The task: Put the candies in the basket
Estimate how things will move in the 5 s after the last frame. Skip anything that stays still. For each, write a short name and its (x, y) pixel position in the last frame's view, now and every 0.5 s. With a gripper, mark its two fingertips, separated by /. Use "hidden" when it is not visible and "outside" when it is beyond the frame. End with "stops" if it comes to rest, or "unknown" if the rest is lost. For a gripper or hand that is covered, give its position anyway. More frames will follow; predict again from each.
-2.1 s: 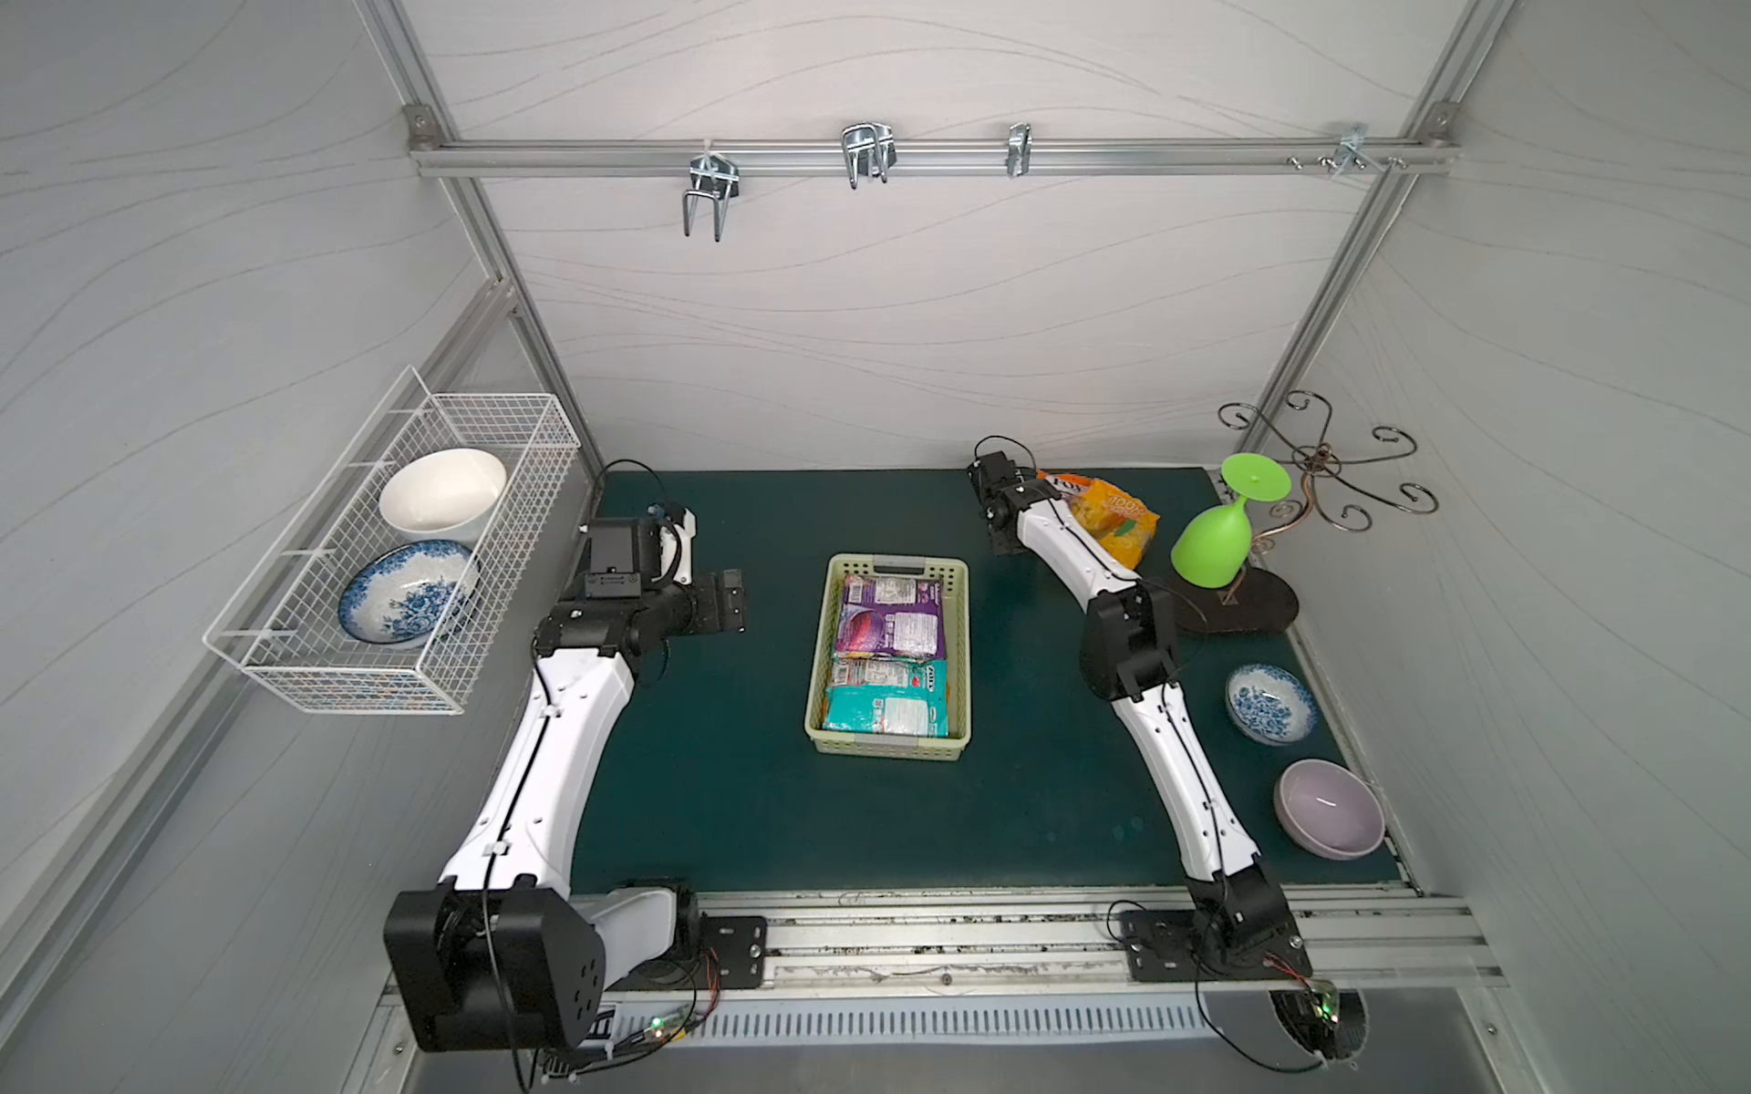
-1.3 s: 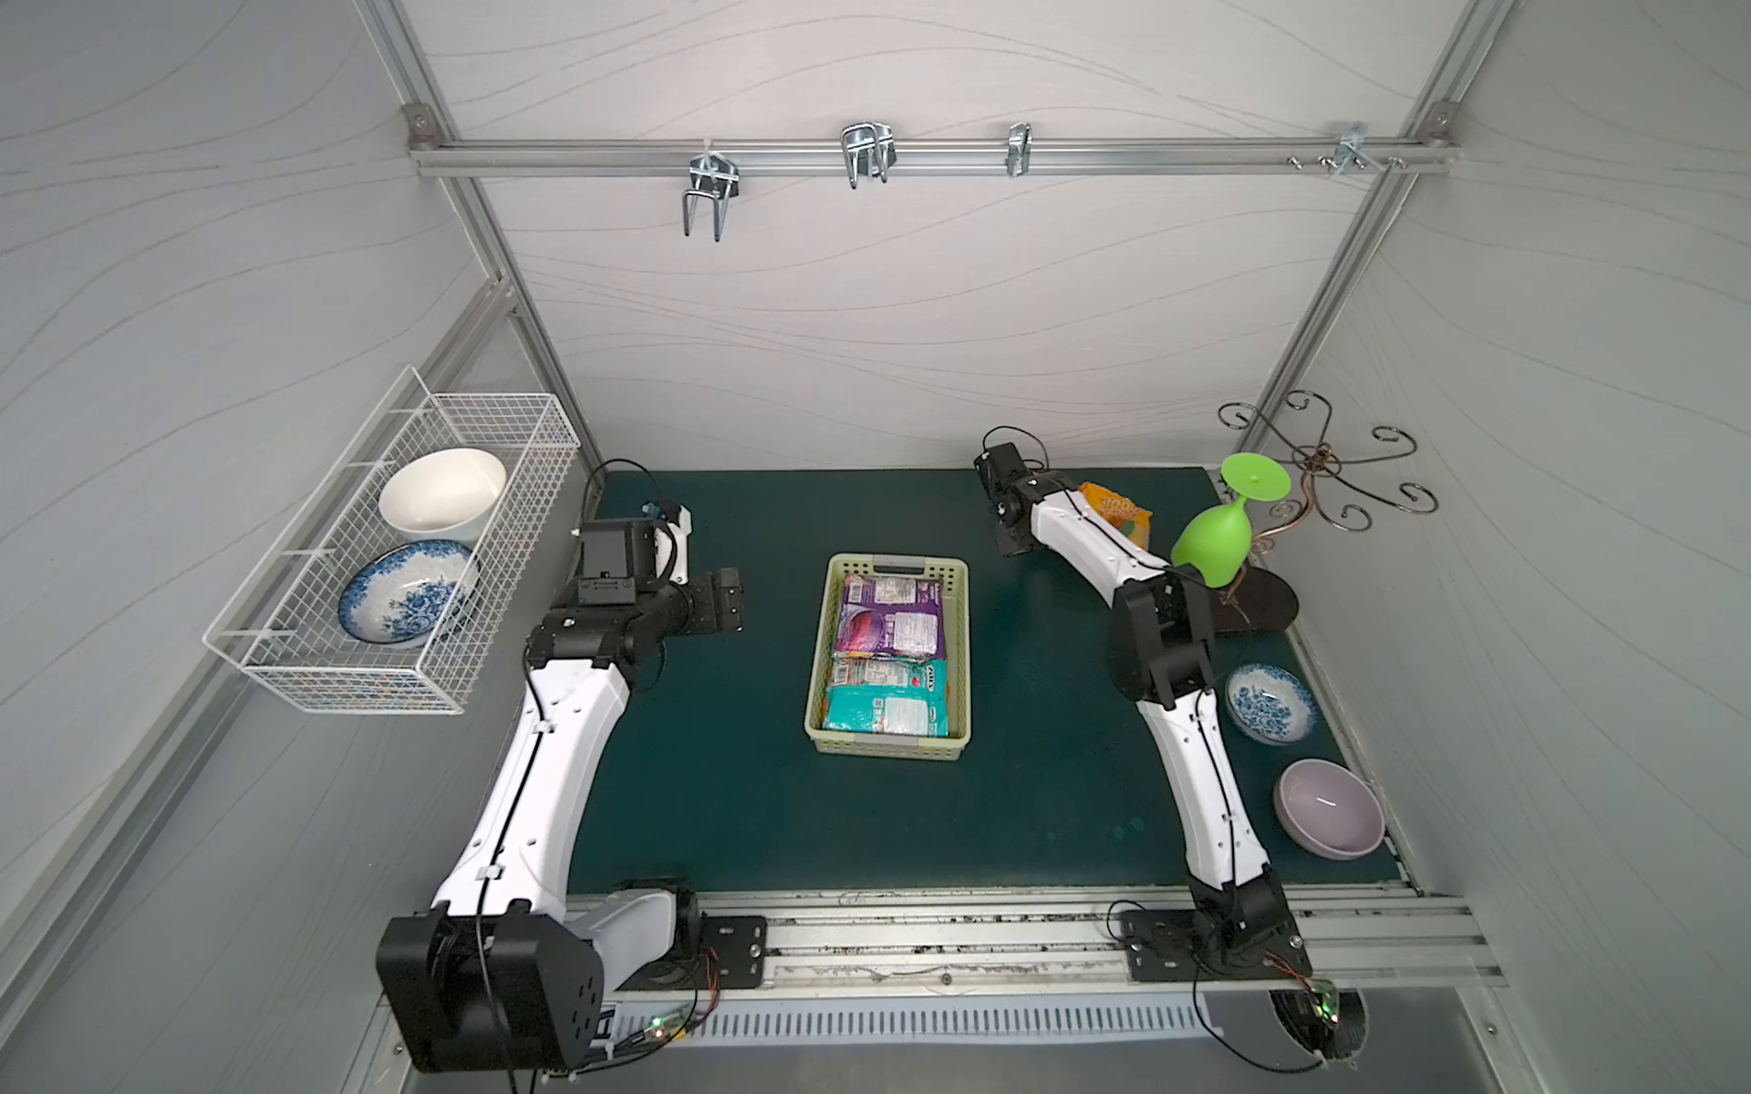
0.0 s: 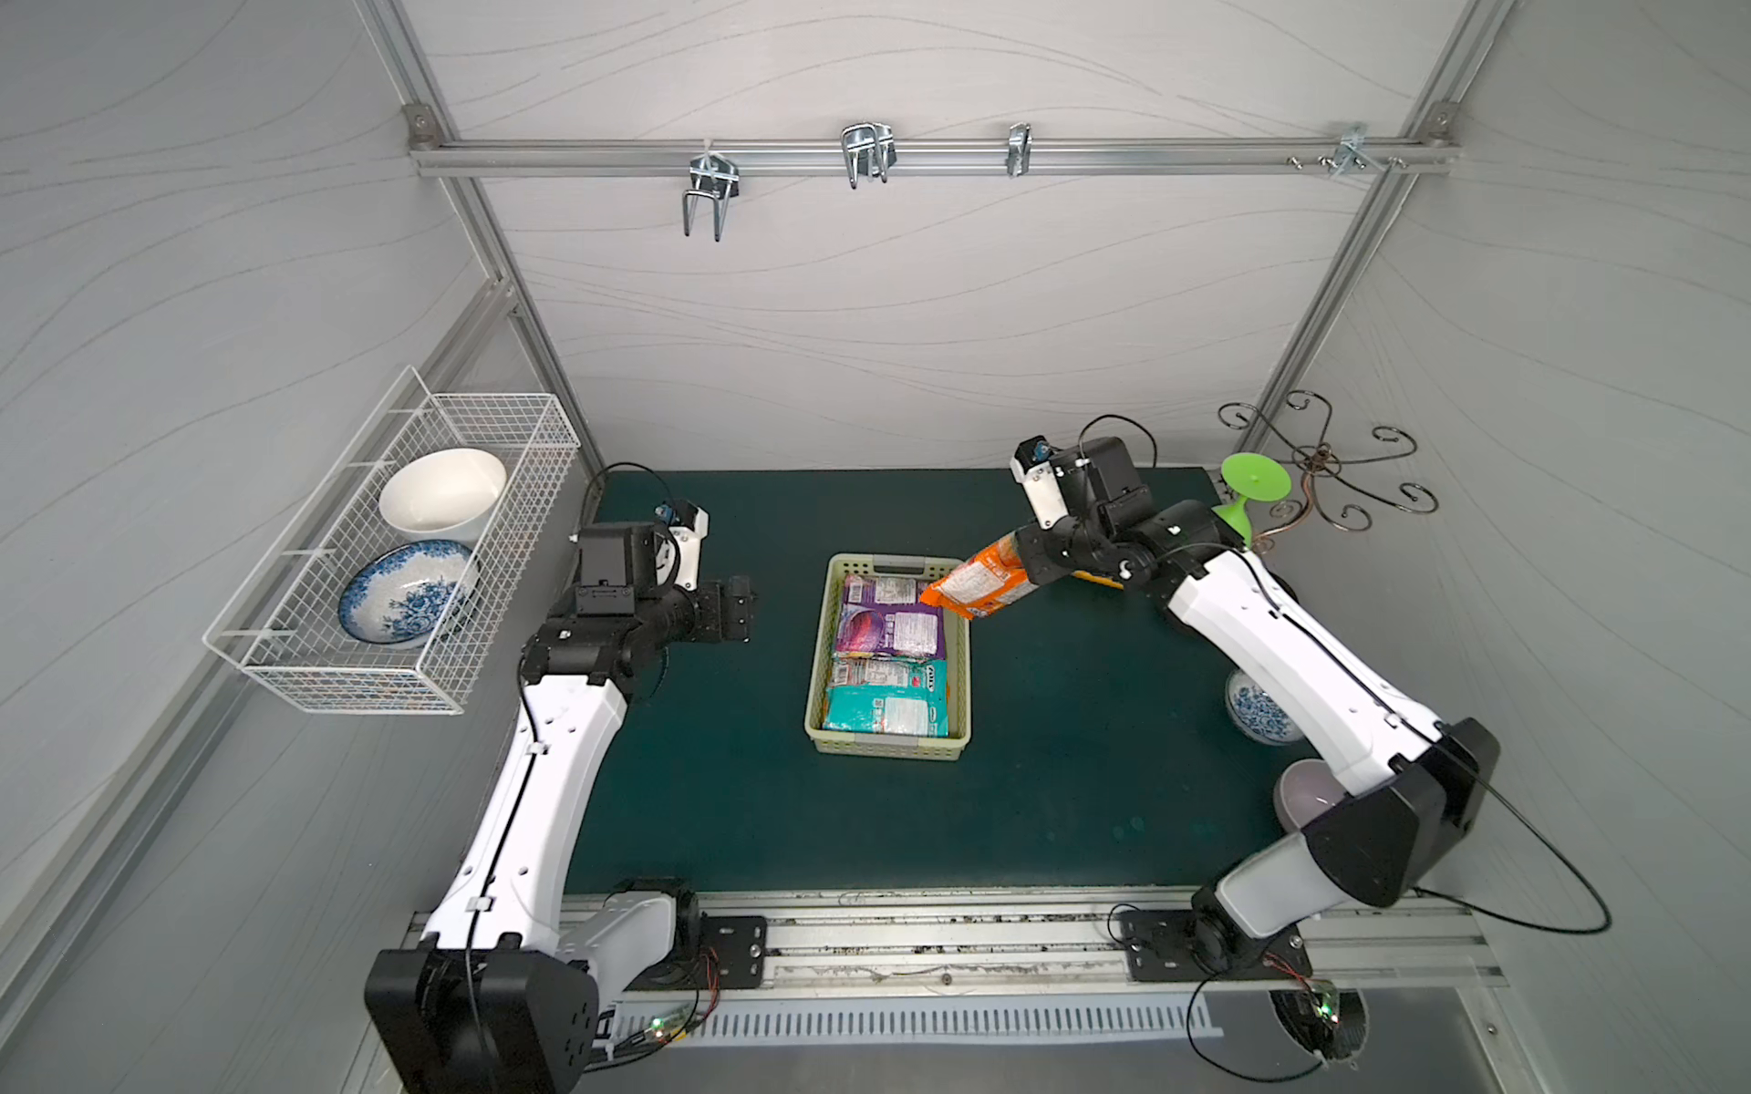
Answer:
orange candy bag: (982, 580) (949, 607) (915, 633) (901, 645) (881, 672) (880, 687) stops
left gripper: (752, 635)/(752, 583) (758, 637)/(761, 585) (780, 675)/(798, 630) (812, 680)/(827, 649) (807, 683)/(820, 664) (808, 681)/(821, 664) (814, 680)/(828, 663) (817, 685)/(833, 666) (796, 676)/(822, 638) (770, 667)/(786, 616) (758, 665)/(769, 610)
right gripper: (1029, 574)/(1018, 542) (1004, 599)/(990, 566) (973, 620)/(960, 589) (954, 627)/(941, 599) (947, 663)/(934, 638) (953, 688)/(939, 664) (958, 697)/(944, 672) (960, 697)/(944, 664) (951, 686)/(930, 646) (904, 697)/(876, 661) (873, 722)/(843, 686)

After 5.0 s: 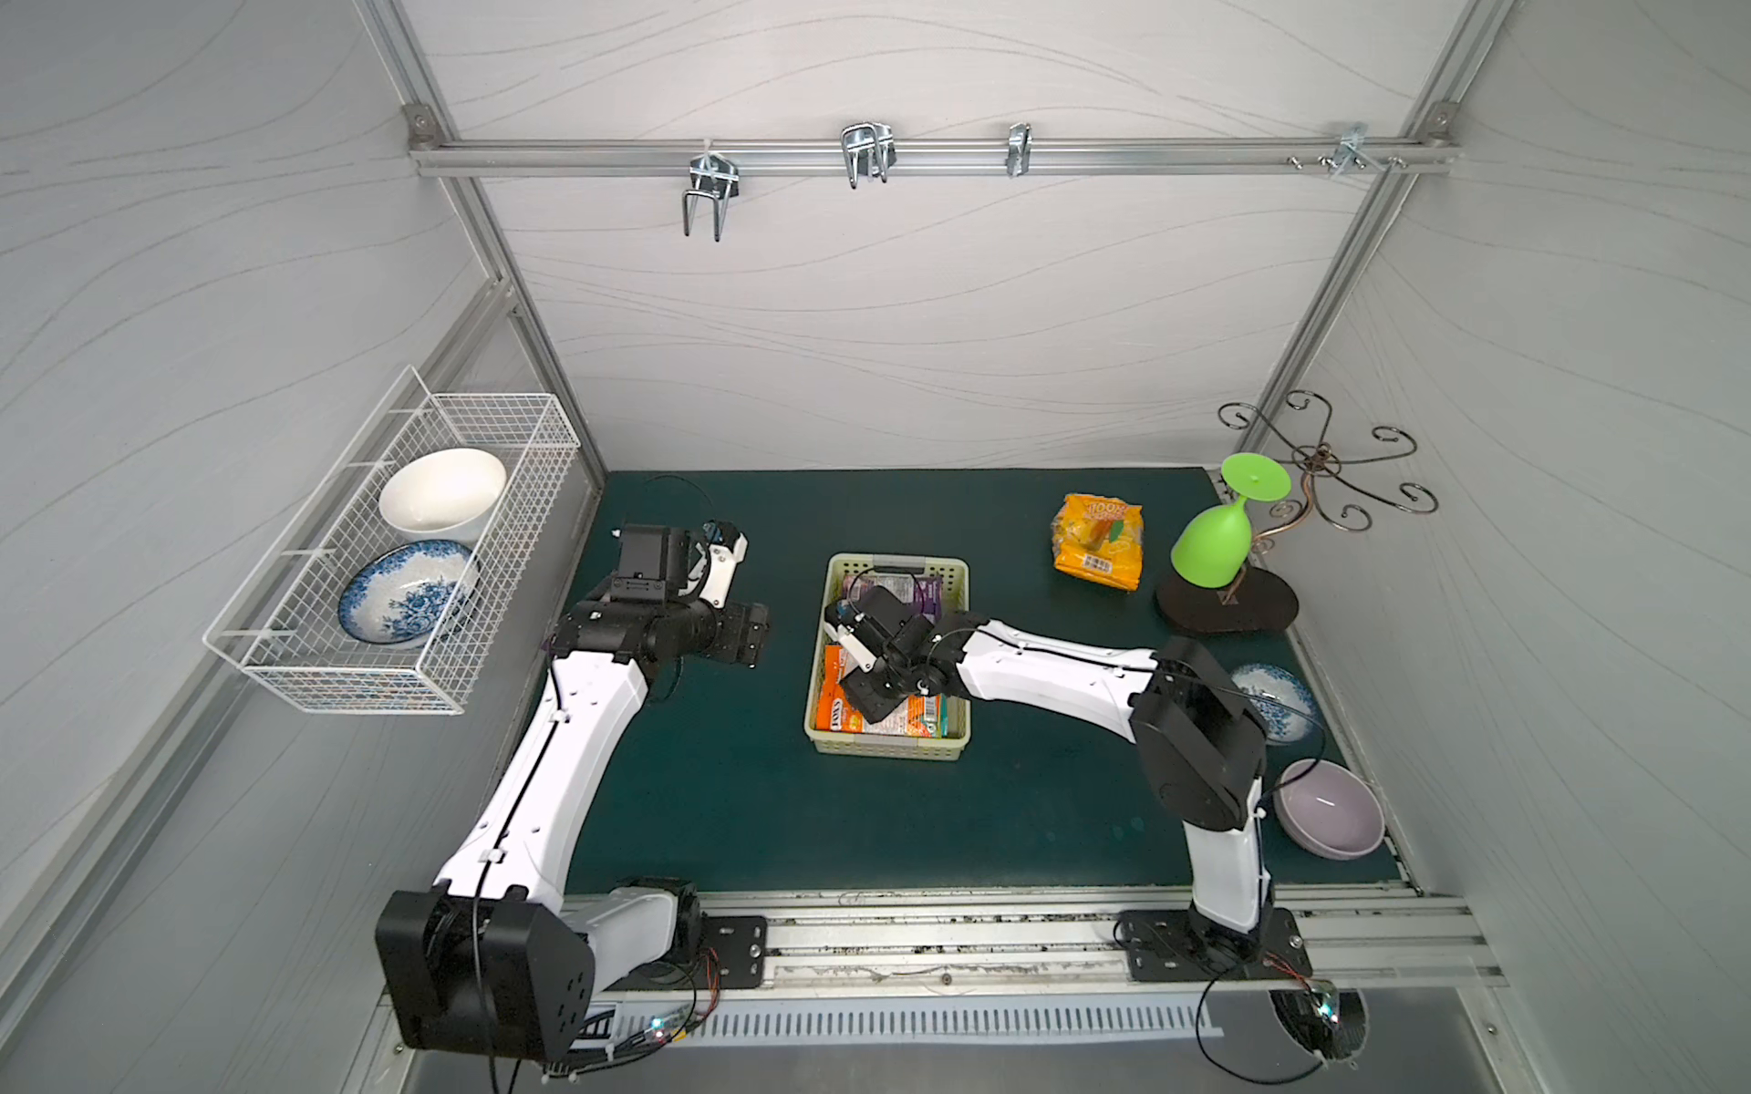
yellow candy bag: (1097, 539) (1097, 539) (1097, 539) (1097, 539) (1097, 539) (1098, 539) (1092, 539) (1029, 538) (966, 536) (885, 575) (869, 587)
right gripper: (873, 722)/(843, 686) (892, 703)/(862, 665) (968, 621)/(949, 574) (987, 586)/(991, 557) (1013, 551)/(1042, 540) (1035, 542)/(1063, 536) (1043, 545)/(1061, 536) (1009, 551)/(1012, 536) (975, 556)/(963, 536) (910, 600)/(894, 581) (894, 626)/(877, 604)

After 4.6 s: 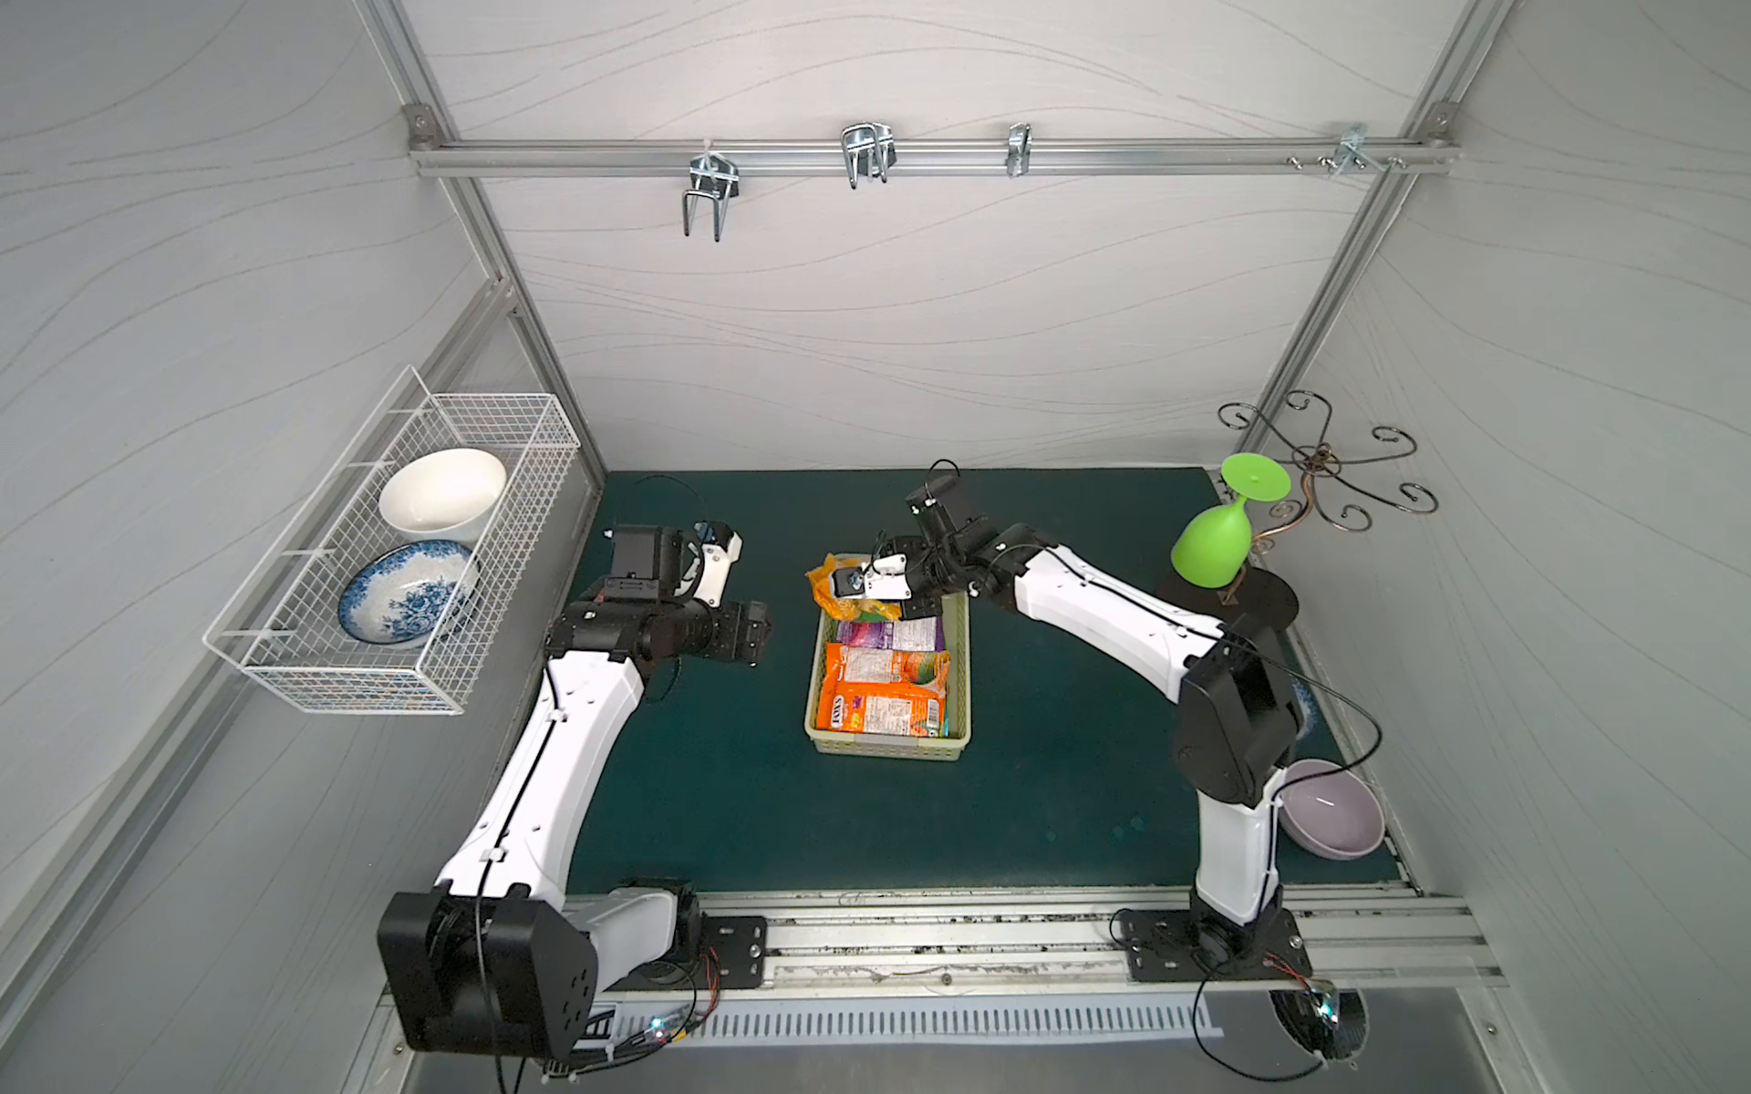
left gripper: (761, 662)/(766, 604) (761, 662)/(766, 604) (761, 662)/(766, 604) (759, 659)/(765, 603) (758, 656)/(763, 602) (756, 656)/(763, 599) (754, 656)/(762, 601) (739, 661)/(752, 606) (704, 671)/(729, 621) (670, 676)/(700, 634) (647, 676)/(677, 640)
right gripper: (892, 613)/(875, 593) (894, 631)/(878, 608) (897, 650)/(880, 623) (885, 631)/(863, 601) (870, 602)/(840, 569) (877, 636)/(849, 601) (896, 643)/(871, 606) (918, 639)/(895, 599) (985, 644)/(959, 600) (1058, 666)/(1035, 621) (1081, 685)/(1061, 641)

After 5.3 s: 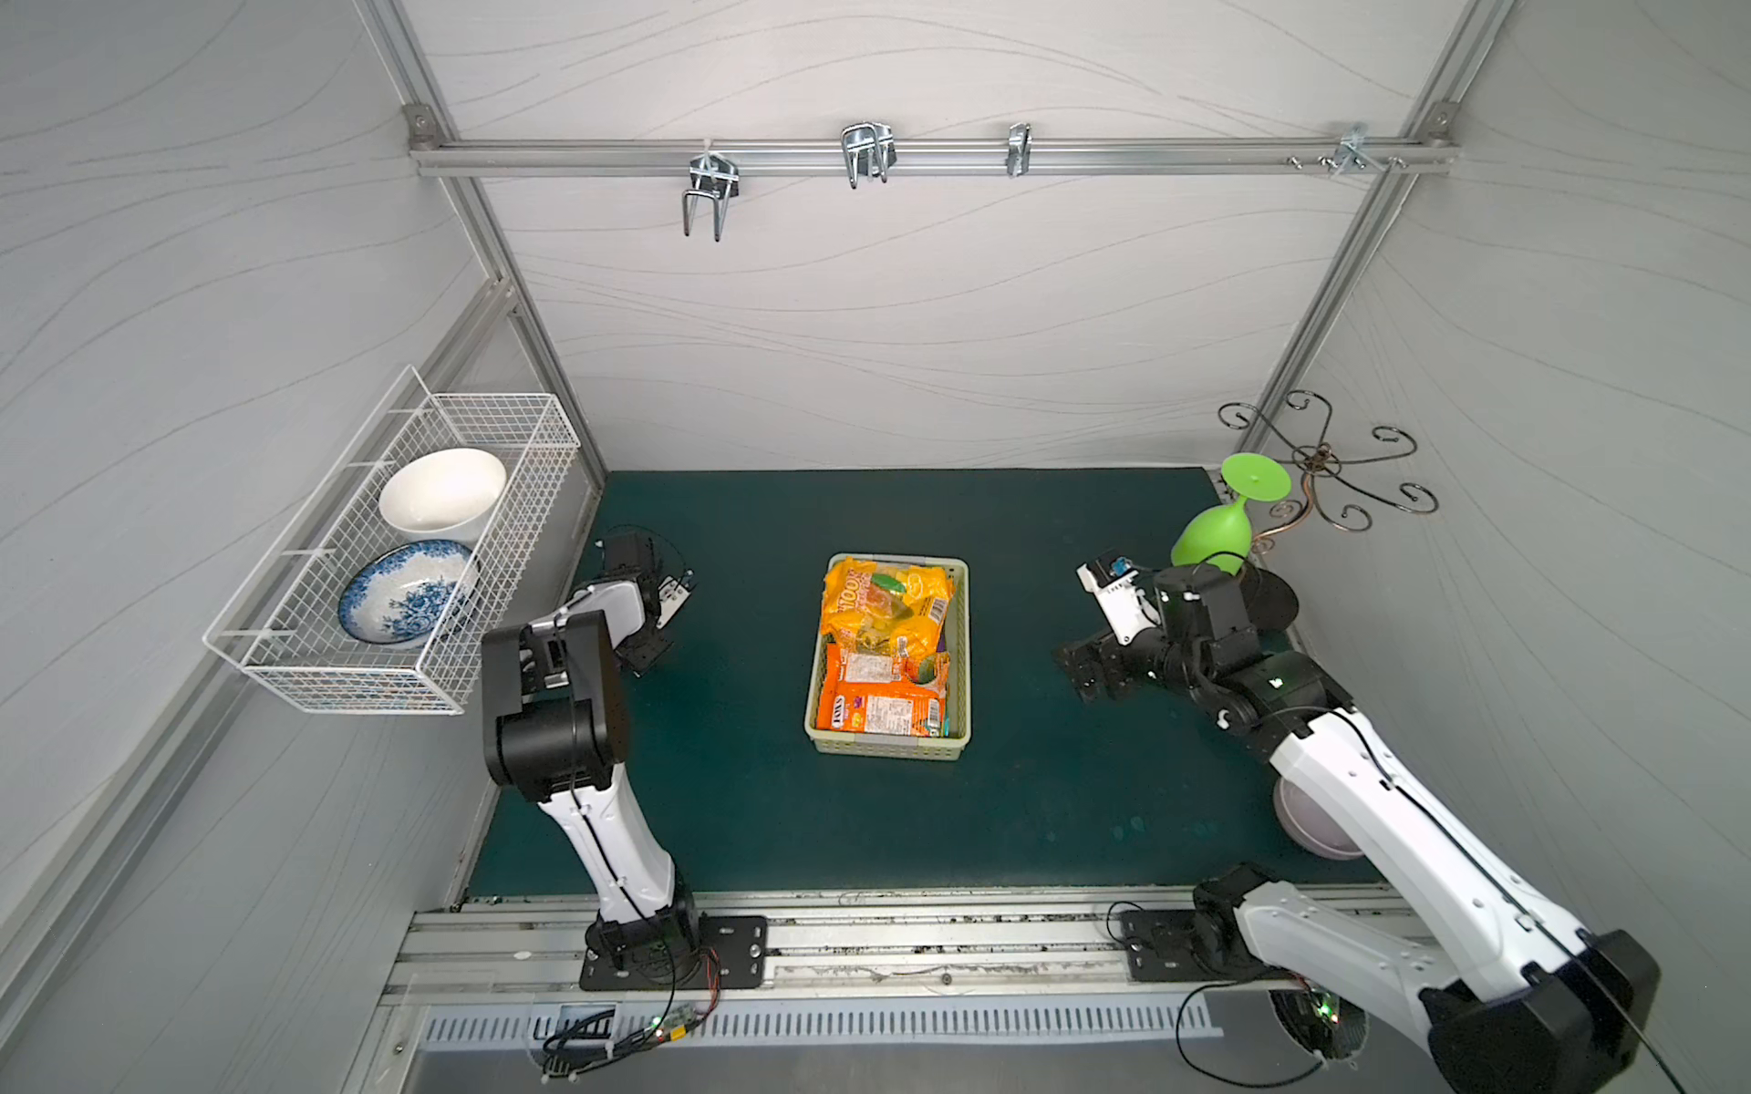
purple Fox's candy bag: hidden hidden hidden (689, 607) (747, 604) (821, 640) (869, 664) (882, 679) (884, 694) stops
left gripper: (638, 676)/(667, 643) (639, 668)/(669, 637) (640, 667)/(670, 637) (665, 654)/(695, 624) (689, 651)/(722, 618) (764, 670)/(785, 645) (816, 683)/(831, 665) (837, 698)/(852, 681) (847, 718)/(862, 700) (856, 738)/(873, 719) (867, 725)/(889, 703)

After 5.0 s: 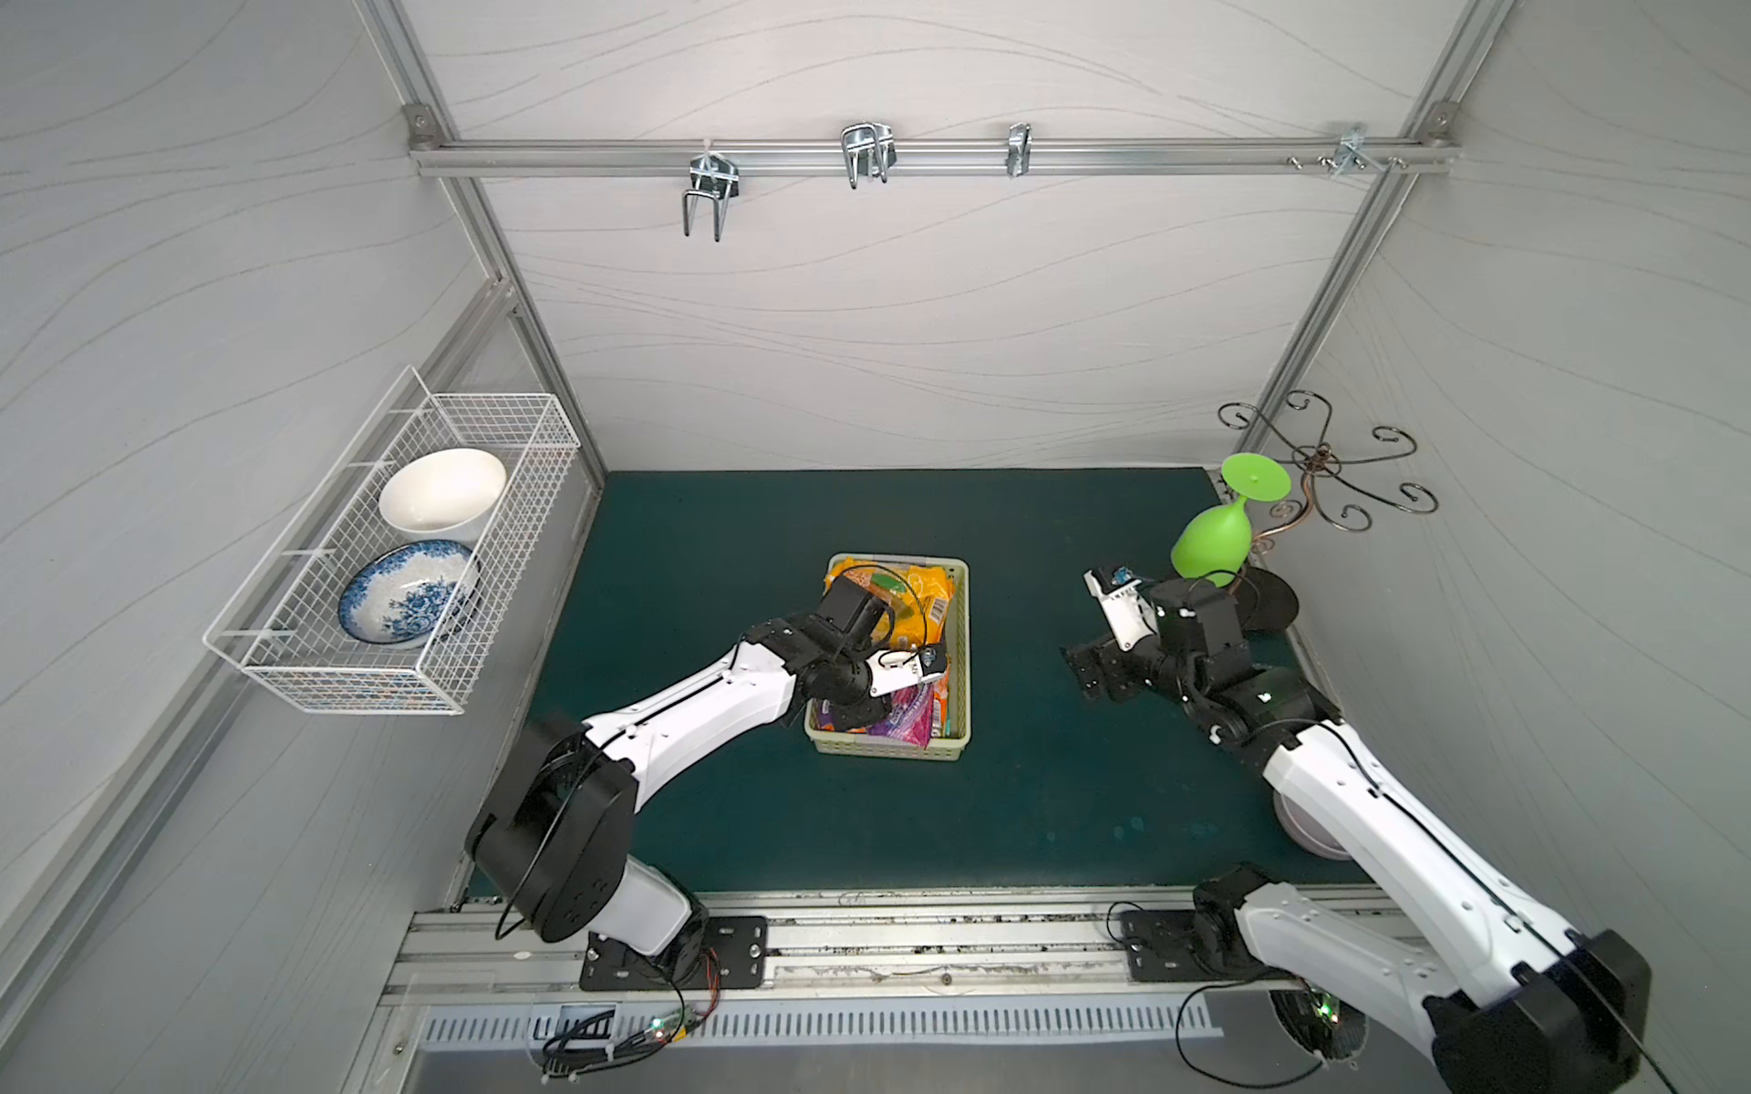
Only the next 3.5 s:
left gripper: (867, 725)/(889, 703) (873, 730)/(895, 703) (819, 713)/(844, 677) (763, 666)/(778, 620) (741, 670)/(745, 624) stops
right gripper: (1084, 695)/(1064, 651) (1081, 695)/(1061, 651) (1076, 683)/(1059, 637) (1093, 673)/(1083, 627) (1099, 683)/(1094, 641) (1105, 677)/(1102, 632) stops

